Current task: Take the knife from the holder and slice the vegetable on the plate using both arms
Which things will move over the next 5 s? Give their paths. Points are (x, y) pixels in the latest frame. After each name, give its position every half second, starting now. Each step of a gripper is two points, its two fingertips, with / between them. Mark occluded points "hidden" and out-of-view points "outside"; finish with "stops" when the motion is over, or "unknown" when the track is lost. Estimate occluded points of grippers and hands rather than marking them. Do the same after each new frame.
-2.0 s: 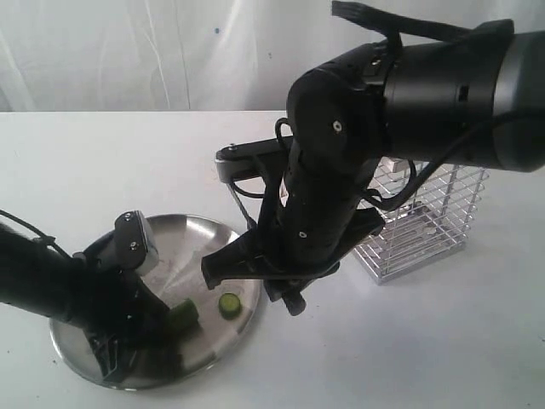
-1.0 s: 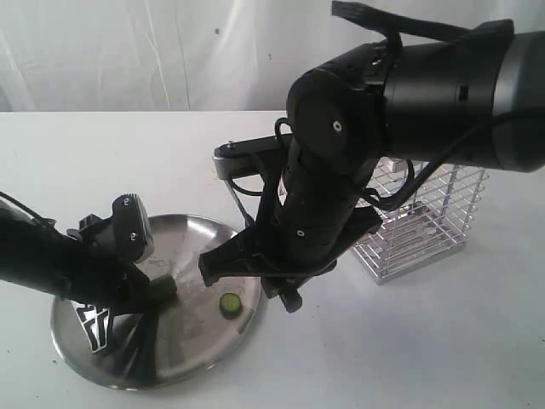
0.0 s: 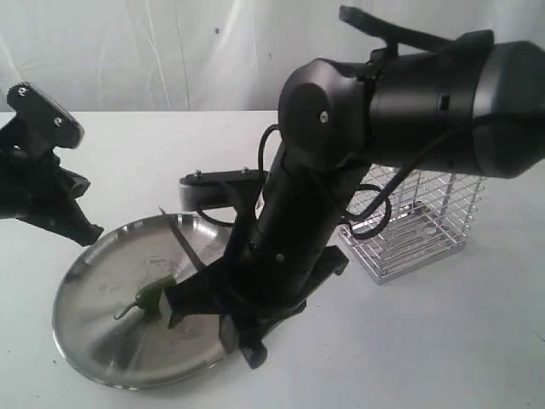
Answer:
black knife: (209, 286) (197, 301) (193, 307) (194, 309) (195, 310) (196, 310) (195, 311) (193, 313) (193, 313) (193, 317) (193, 324)
robot's left gripper: (76, 183)/(79, 185) (99, 228)/(101, 227) (114, 210)/(117, 209) (130, 234)/(133, 233) (139, 231)/(141, 230) (148, 241)/(150, 240) (161, 229)/(163, 228) (161, 232)/(163, 232) (164, 246)/(165, 245) (163, 267)/(165, 266) (163, 268)/(165, 267)
robot's right gripper: (224, 353)/(243, 345) (198, 381)/(218, 372) (204, 373)/(222, 365) (194, 383)/(213, 375) (199, 378)/(217, 370) (198, 377)/(216, 369) (197, 376)/(215, 368) (194, 379)/(211, 371) (194, 380)/(211, 372) (195, 384)/(213, 376) (198, 394)/(215, 386)

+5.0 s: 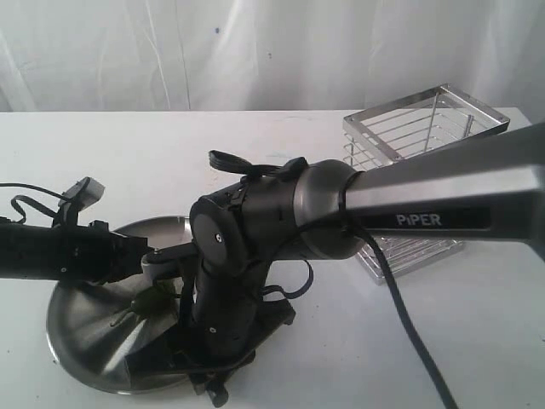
black knife: (193, 324) (193, 324) (193, 326) (192, 327) (195, 329) (202, 339) (202, 339) (202, 339) (205, 354) (207, 362) (207, 362)
green cucumber with stem: (153, 300) (153, 300) (155, 299) (156, 297) (157, 297) (160, 301) (161, 301) (162, 301) (166, 323) (169, 338) (170, 341)
robot's left gripper: (163, 268)/(165, 267) (165, 266)/(167, 265) (164, 246)/(166, 245) (161, 257)/(163, 256) (158, 259)/(160, 258) (158, 264)/(160, 263) (167, 246)/(169, 245) (169, 264)/(171, 263) (166, 271)/(168, 270) stops
robot's right gripper: (198, 394)/(215, 386) (198, 395)/(215, 387) (198, 396)/(216, 388) (199, 398)/(216, 390) (200, 401)/(218, 393) outside/(228, 404) outside/(228, 404) outside/(228, 403) outside stops

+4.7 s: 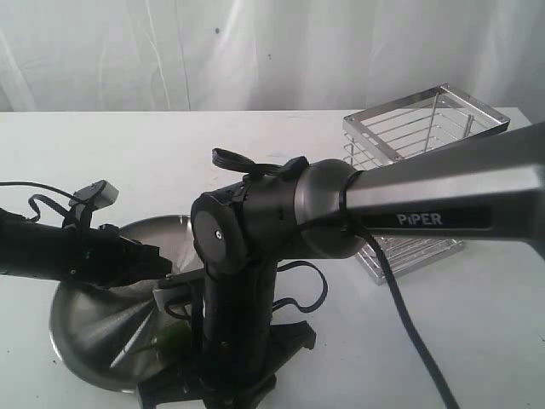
black knife: (207, 362) (207, 362) (212, 346) (204, 315) (147, 259) (122, 254) (93, 274) (82, 289) (88, 290) stops
robot's left gripper: (166, 272)/(169, 272) (164, 268)/(166, 267) (143, 217)/(145, 216) (104, 169)/(107, 168) (31, 189)/(34, 187) outside outside outside outside stops
robot's right gripper: outside outside outside (224, 395)/(242, 385) (139, 315)/(157, 313) (120, 297)/(136, 296) (73, 339)/(90, 339) (74, 335)/(95, 335) (96, 332)/(115, 330) (147, 65)/(147, 65) (488, 5)/(488, 5)

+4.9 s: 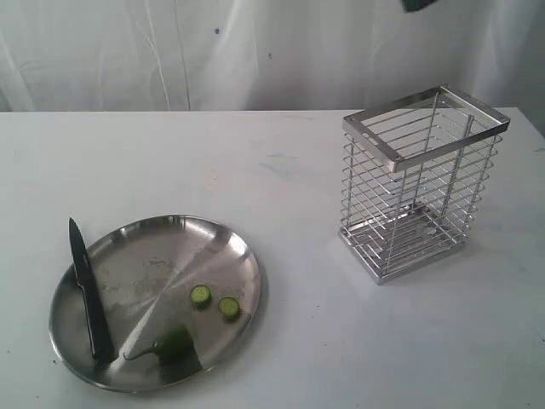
robot's right gripper: (411, 12)/(411, 12) outside outside outside outside outside stops

